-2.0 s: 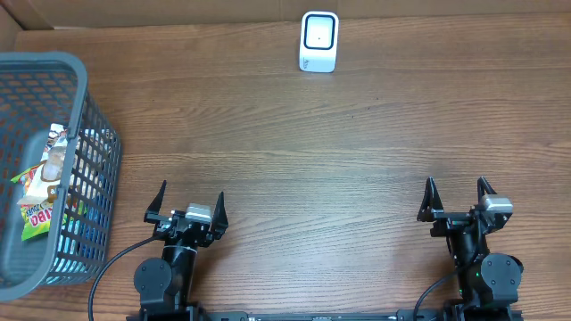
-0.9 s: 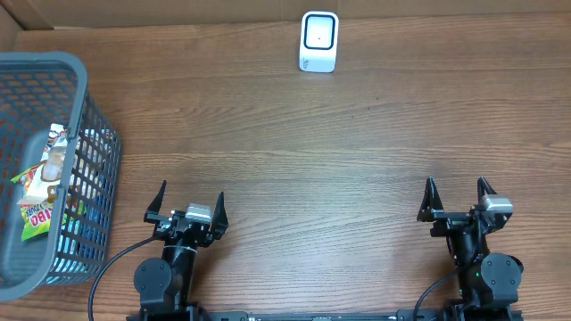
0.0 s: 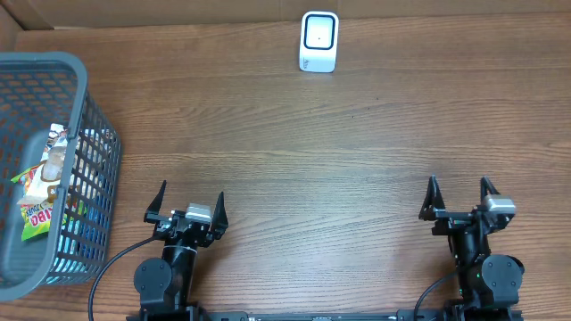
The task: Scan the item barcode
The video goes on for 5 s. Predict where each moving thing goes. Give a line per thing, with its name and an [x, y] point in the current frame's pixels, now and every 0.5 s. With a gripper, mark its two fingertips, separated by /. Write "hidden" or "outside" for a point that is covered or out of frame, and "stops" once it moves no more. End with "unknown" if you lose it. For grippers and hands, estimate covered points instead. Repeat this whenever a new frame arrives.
robot's left gripper: [166, 184]/[215, 193] [166, 184]/[215, 193] [166, 184]/[215, 193] [192, 182]/[239, 200] [188, 176]/[235, 193] [172, 136]/[223, 147] [178, 118]/[226, 123] [114, 100]/[165, 87] outside outside/[14, 128] [19, 197]/[41, 151]
robot's right gripper: [431, 178]/[479, 178] [435, 177]/[484, 179] [425, 180]/[473, 177] [418, 183]/[465, 177] [408, 187]/[454, 176] [411, 170]/[457, 158] [397, 153]/[437, 140] [391, 148]/[429, 137] [388, 149]/[425, 140] stops

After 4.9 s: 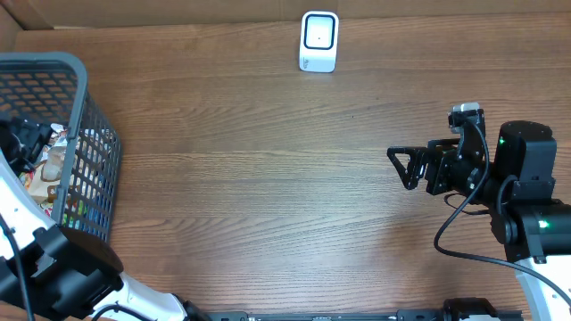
beige and brown snack pouch: [55, 168] [55, 168] [58, 165] [59, 164] [19, 110] [98, 101] [239, 134] [291, 170] [289, 172] stops
robot's left gripper: [16, 194]/[39, 147] [38, 200]/[61, 159] [58, 203]/[81, 167] [75, 188]/[76, 187] outside [88, 136]/[88, 136] [226, 155]/[227, 155] [246, 169]/[286, 169] [113, 89]/[170, 66] outside outside/[22, 159]

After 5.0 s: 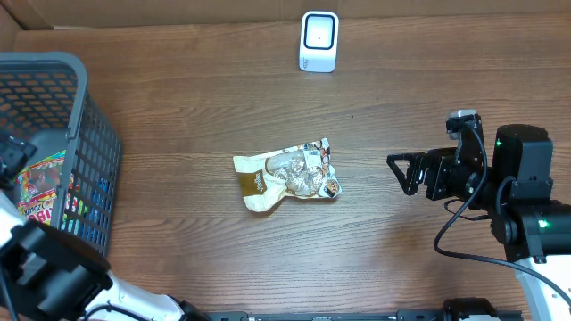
green Haribo candy bag: [47, 193] [47, 193] [50, 185] [59, 177] [68, 169] stops
robot's left gripper: outside/[22, 159] [17, 214]/[50, 181] [32, 197]/[59, 175] [69, 181]/[69, 181] [62, 171]/[90, 146] [70, 175]/[96, 152] [85, 166]/[86, 166] [54, 142]/[54, 142] [8, 137]/[35, 113] [52, 165]/[74, 139] [67, 170]/[82, 149]

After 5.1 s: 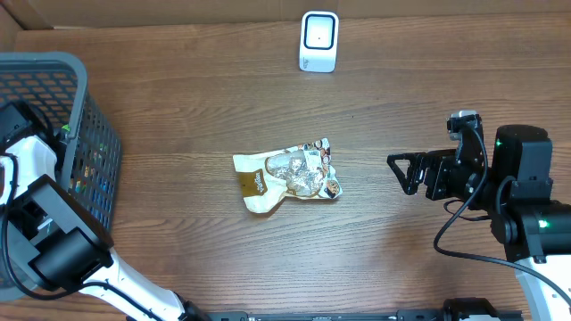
green Haribo candy bag: [64, 169] [64, 169] [63, 173] [63, 173] [63, 173] [70, 166] [56, 158] [32, 133] [156, 119] [246, 132] [262, 140]
robot's left gripper: [73, 163]/[77, 157] [71, 165]/[71, 165] outside [3, 170]/[39, 128] [31, 164]/[61, 130] [62, 160]/[91, 140] [70, 161]/[70, 161] outside [166, 90]/[166, 90] [281, 133]/[283, 133] [275, 131]/[300, 128]

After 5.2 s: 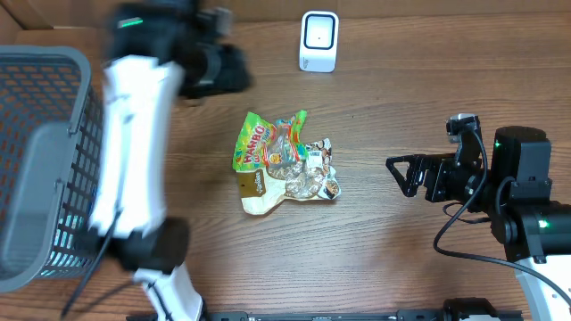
small teal packet: [67, 237] [67, 237] [67, 237] [67, 237] hidden hidden [27, 173] [77, 158] stops
robot's left gripper: [228, 91]/[257, 85] [8, 174]/[45, 138] [2, 218]/[25, 179] [41, 243]/[63, 202] [51, 257]/[74, 216] [56, 240]/[57, 239] [25, 196]/[25, 196] [4, 110]/[6, 108] outside/[3, 88] [27, 144]/[62, 121] [61, 154]/[93, 136]

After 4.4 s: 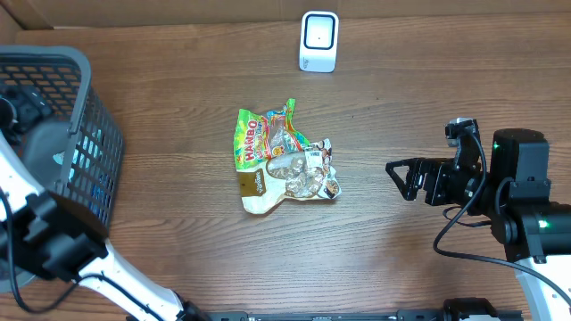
small teal packet: [79, 155] [80, 158] [82, 162] [83, 171] [81, 176] [78, 181] [77, 183] [75, 185] [47, 143] [13, 91] [178, 131]
robot's left gripper: [11, 139]/[48, 112] [60, 153]/[93, 135] [76, 162]/[90, 153] [76, 170]/[76, 170] outside [29, 182]/[61, 148] [55, 186]/[84, 160] [71, 177]/[75, 174] [58, 162]/[58, 162] [8, 57]/[8, 57] [233, 84]/[233, 84]

